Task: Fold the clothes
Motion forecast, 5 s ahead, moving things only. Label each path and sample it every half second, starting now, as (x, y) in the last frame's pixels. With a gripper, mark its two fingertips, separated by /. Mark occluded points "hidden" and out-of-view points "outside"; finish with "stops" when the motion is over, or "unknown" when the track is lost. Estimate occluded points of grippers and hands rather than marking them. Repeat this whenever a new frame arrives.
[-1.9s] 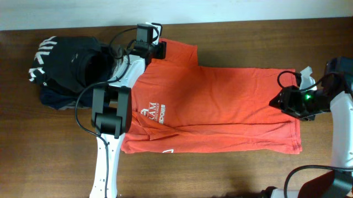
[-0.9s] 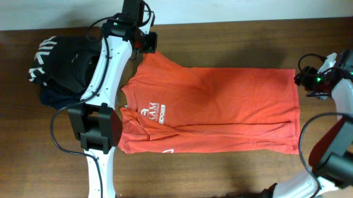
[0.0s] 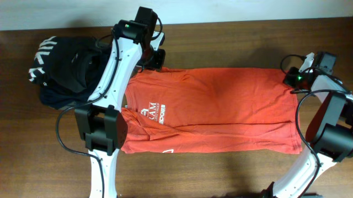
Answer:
orange-red T-shirt with white lettering: (212, 110) (210, 117) (209, 122) (207, 124) (206, 125) (206, 125) (206, 125) (206, 125) (206, 125) (206, 125) (211, 124)
robot's left gripper: (156, 67)/(156, 67) (143, 74)/(143, 74) (137, 91)/(137, 91) (134, 110)/(134, 110) (129, 116)/(135, 117) (106, 96)/(121, 96) (44, 104)/(85, 104) (39, 109)/(81, 108) (41, 105)/(83, 104) (50, 94)/(90, 94) (50, 95)/(90, 94)
robot's right gripper: (287, 79)/(287, 79) (303, 82)/(303, 82) (307, 105)/(307, 105) (308, 116)/(308, 116) (303, 118)/(314, 124) (310, 102)/(322, 113) (309, 88)/(321, 98) (298, 96)/(315, 110) (299, 120)/(316, 132) (290, 125)/(300, 134) (290, 130)/(291, 130)

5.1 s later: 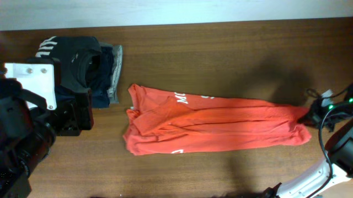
orange-red T-shirt with white lettering: (212, 123) (202, 120) (198, 121) (193, 121) (191, 121) (191, 121) (191, 121) (191, 121) (191, 121) (192, 122) (154, 115)
robot's left gripper: (50, 95)/(90, 94) (50, 93)/(90, 92) (50, 93)/(90, 92) (48, 94)/(92, 94) (48, 94)/(92, 94) (47, 92)/(92, 91) (72, 98)/(112, 98) (119, 110)/(145, 107) (138, 125)/(159, 122) (155, 121)/(159, 120) (118, 99)/(119, 99)
robot's right gripper: (298, 123)/(298, 123) (256, 106)/(256, 106) (198, 118)/(198, 118) (198, 112)/(206, 110) (209, 126)/(209, 126) (192, 130)/(192, 130) (190, 105)/(190, 105) (218, 90)/(229, 89) (233, 105)/(247, 102) stops

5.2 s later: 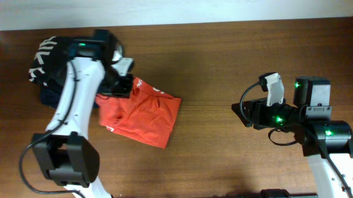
orange-red T-shirt with white lettering: (139, 113) (148, 116) (148, 117) (148, 116) (148, 116) (148, 115) (155, 115) (167, 114) stops
robot's left gripper: (128, 97)/(130, 97) (143, 106)/(162, 110) (136, 98)/(136, 98) (179, 98)/(179, 98) (101, 89)/(111, 88) (97, 106)/(109, 104) (116, 117)/(127, 114) (142, 115)/(150, 115) (139, 115)/(147, 114) (136, 120)/(143, 120) (122, 116)/(139, 115)
robot's right gripper: (233, 107)/(247, 104) (233, 108)/(248, 105) (231, 109)/(244, 107) (231, 109)/(244, 107) (180, 102)/(183, 100) (159, 108)/(159, 108) (187, 112)/(188, 112) (178, 101)/(186, 99) (195, 99)/(196, 99) (167, 103)/(176, 100) (153, 112)/(162, 108)

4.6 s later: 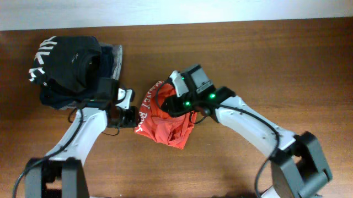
orange-red T-shirt with white lettering: (167, 114) (166, 115) (166, 115) (166, 115) (166, 115) (166, 115) (168, 115) (173, 115) (178, 115) (183, 115) (184, 114)
robot's left gripper: (131, 120)/(141, 120) (122, 117)/(139, 116) (121, 120)/(138, 118) (111, 112)/(129, 110) (79, 108)/(101, 102) (79, 108)/(101, 102) (82, 108)/(106, 102) (110, 110)/(130, 108) (159, 115)/(159, 115) (162, 117)/(162, 117) (162, 116)/(162, 116)
robot's right gripper: (162, 108)/(171, 104) (153, 111)/(162, 108) (151, 110)/(158, 106) (156, 110)/(163, 106) (149, 110)/(158, 106) (154, 108)/(158, 106) (173, 105)/(173, 105) (184, 104)/(185, 104) (186, 107)/(187, 107) (199, 106)/(201, 105) (197, 95)/(206, 92)

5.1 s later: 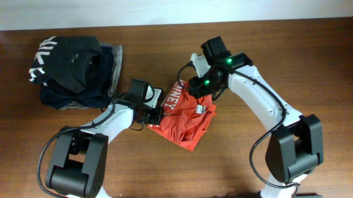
robot's left gripper: (162, 116)/(162, 116) (162, 117)/(162, 117) (162, 117)/(162, 117) (161, 116)/(164, 117) (162, 116)/(165, 116) (163, 116)/(164, 116) (158, 110)/(166, 110) (130, 87)/(147, 89) (120, 91)/(140, 93) (119, 92)/(139, 94) (116, 92)/(137, 93)
robot's right gripper: (190, 93)/(200, 89) (189, 96)/(198, 93) (194, 92)/(194, 92) (201, 92)/(209, 91) (189, 96)/(190, 95) (209, 102)/(210, 102) (205, 102)/(214, 100) (185, 116)/(199, 108) (178, 121)/(188, 116) (189, 130)/(190, 130) (194, 144)/(198, 142)

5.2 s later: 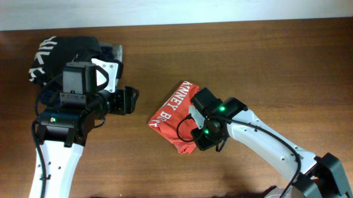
orange-red T-shirt with white lettering: (183, 117) (183, 117) (183, 117) (183, 117) (184, 118) (183, 118) (190, 119) (199, 121) stops
robot's left gripper: (116, 92)/(137, 93) (116, 96)/(137, 98) (116, 96)/(137, 97) (139, 106)/(153, 108) (162, 124)/(162, 124) (151, 126)/(155, 127) (164, 91)/(171, 94) (163, 110)/(167, 111) (185, 79)/(192, 83) (198, 98)/(204, 101) (198, 98)/(204, 101)
robot's right gripper: (198, 145)/(201, 144) (200, 126)/(210, 124) (190, 154)/(191, 154) (192, 134)/(192, 134) (193, 142)/(193, 142) (209, 145)/(209, 145) (197, 96)/(197, 96) (220, 116)/(220, 116) (225, 112)/(234, 113) (225, 112)/(234, 113) (227, 108)/(234, 110)

